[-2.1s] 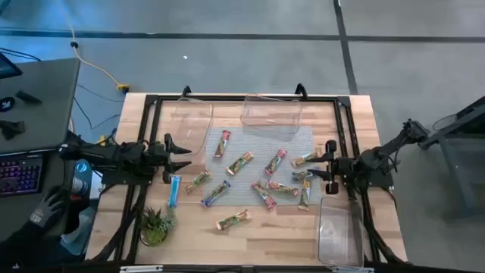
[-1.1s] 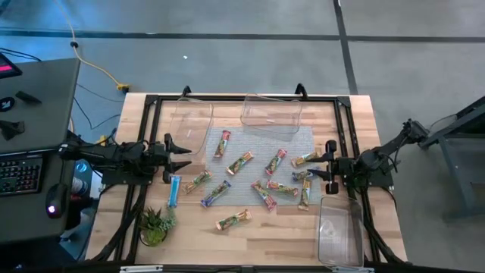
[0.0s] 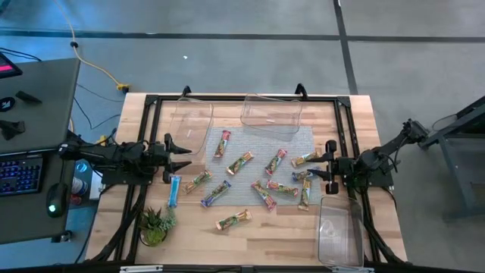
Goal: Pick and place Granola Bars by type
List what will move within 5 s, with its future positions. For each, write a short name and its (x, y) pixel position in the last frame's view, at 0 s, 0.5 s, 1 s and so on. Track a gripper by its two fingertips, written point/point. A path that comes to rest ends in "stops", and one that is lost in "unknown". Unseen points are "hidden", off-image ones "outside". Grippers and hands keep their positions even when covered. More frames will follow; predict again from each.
robot's left gripper: (192, 153)/(192, 162) (192, 153)/(192, 162) (192, 153)/(192, 162) (192, 153)/(192, 162) (192, 153)/(192, 162) (192, 152)/(192, 162) (182, 144)/(180, 155) (170, 136)/(168, 149) (202, 149)/(200, 162) (214, 156)/(212, 167) (214, 155)/(212, 167)
robot's right gripper: (307, 169)/(307, 162) (307, 169)/(307, 162) (307, 169)/(307, 162) (306, 169)/(307, 162) (309, 172)/(309, 164) (313, 161)/(314, 153) (306, 162)/(307, 155) (299, 164)/(300, 158) (299, 161)/(301, 156) (300, 162)/(302, 157) (300, 161)/(301, 160)

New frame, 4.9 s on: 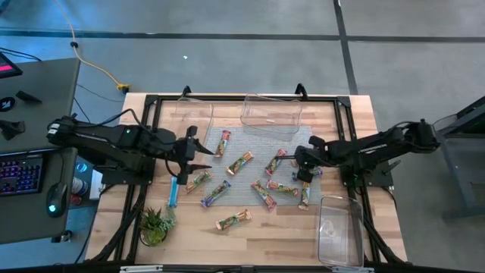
tan granola bar: (305, 159) hidden hidden (293, 164) (292, 164) (289, 163) (270, 162) (272, 117) (272, 114) (270, 117) (269, 118)
robot's left gripper: (214, 155)/(212, 167) (214, 155)/(212, 167) (214, 156)/(212, 167) (214, 156)/(212, 168) (214, 156)/(212, 167) (214, 156)/(212, 167) (214, 156)/(212, 167) (214, 157)/(212, 169) (219, 148)/(221, 159) (221, 149)/(224, 159) (223, 158)/(226, 166)
robot's right gripper: (301, 160)/(301, 160) (288, 159)/(288, 159) (278, 163)/(278, 162) (287, 170)/(286, 162) (287, 170)/(286, 161) (284, 171)/(283, 164) (267, 160)/(267, 157) (269, 113)/(270, 110) (274, 116)/(275, 114) (272, 118)/(274, 114) (265, 119)/(268, 112)

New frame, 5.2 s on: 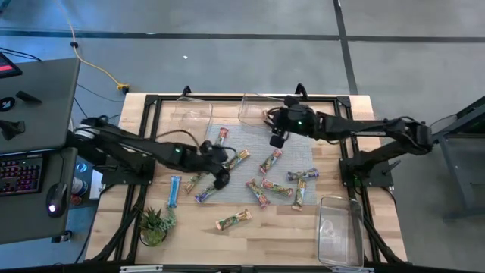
tan granola bar: (236, 161) (236, 161) (236, 161) (239, 161) (254, 131) (260, 114) (258, 111) (258, 113) stops
robot's left gripper: (228, 160)/(232, 169) (234, 156)/(239, 163) (233, 158)/(238, 164) (235, 159)/(239, 164) (253, 146)/(255, 150) (253, 111)/(255, 113) (256, 113)/(258, 116) (259, 111)/(261, 114) (259, 108)/(263, 112) (269, 98)/(274, 105) (283, 90)/(286, 97)
robot's right gripper: (264, 121)/(267, 114) (266, 126)/(268, 119) (268, 128)/(270, 121) (269, 136)/(271, 130) (278, 166)/(279, 159) (283, 176)/(284, 169) (277, 181)/(278, 175) (277, 179)/(277, 172) (281, 192)/(279, 185) (291, 199)/(286, 190) (292, 204)/(285, 196)

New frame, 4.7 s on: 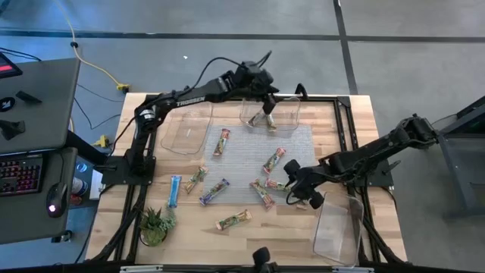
tan granola bar: (233, 220) (233, 220) (233, 220) (233, 220) hidden hidden hidden (243, 199) (259, 129) (261, 108) (261, 113)
robot's left gripper: (279, 92)/(283, 99) (285, 102)/(285, 109) (277, 115)/(275, 122) (237, 182)/(238, 194) (243, 218)/(244, 229) (237, 213)/(239, 223) (233, 211)/(236, 218) (246, 197)/(247, 201) (261, 126)/(263, 130) (258, 103)/(261, 105) (262, 106)/(265, 109)
robot's right gripper: (292, 196)/(286, 188) (293, 203)/(286, 196) (287, 203)/(282, 197) (275, 186)/(272, 177) (270, 184)/(267, 174) (269, 184)/(267, 174) (270, 185)/(267, 175) (268, 184)/(266, 174) (275, 188)/(274, 179) stops

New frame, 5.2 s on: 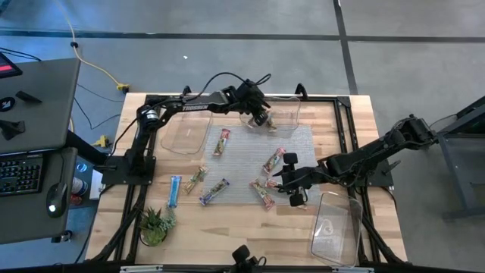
robot's left gripper: (261, 105)/(265, 110) (268, 96)/(273, 102) (238, 126)/(243, 134) (217, 178)/(220, 188) (182, 179)/(187, 187) (184, 179)/(190, 185) (186, 178)/(193, 184) (184, 184)/(191, 190) (188, 182)/(194, 188) stops

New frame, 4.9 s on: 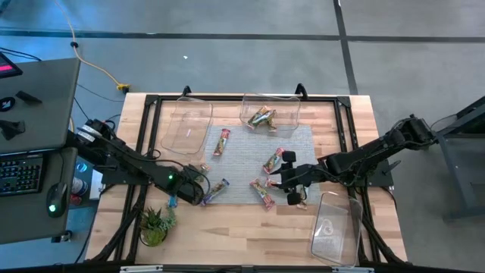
tan granola bar: (197, 176) (220, 161) (241, 143) (253, 114) (259, 105) (259, 109) (259, 113) stops
robot's left gripper: (190, 183)/(196, 188) (206, 185)/(209, 189) (236, 146)/(239, 150) (254, 113)/(256, 117) (253, 110)/(256, 114) (255, 104)/(260, 110) (267, 90)/(271, 98) (263, 95)/(267, 103) (265, 108)/(268, 117) stops
robot's right gripper: (271, 184)/(270, 175) (271, 184)/(270, 175) (271, 184)/(270, 175) (270, 184)/(269, 175) (270, 184)/(269, 175) (269, 185)/(268, 176) (272, 182)/(270, 175) (291, 183)/(289, 176) (301, 183)/(303, 177) (305, 185)/(307, 179) (306, 184)/(307, 179)

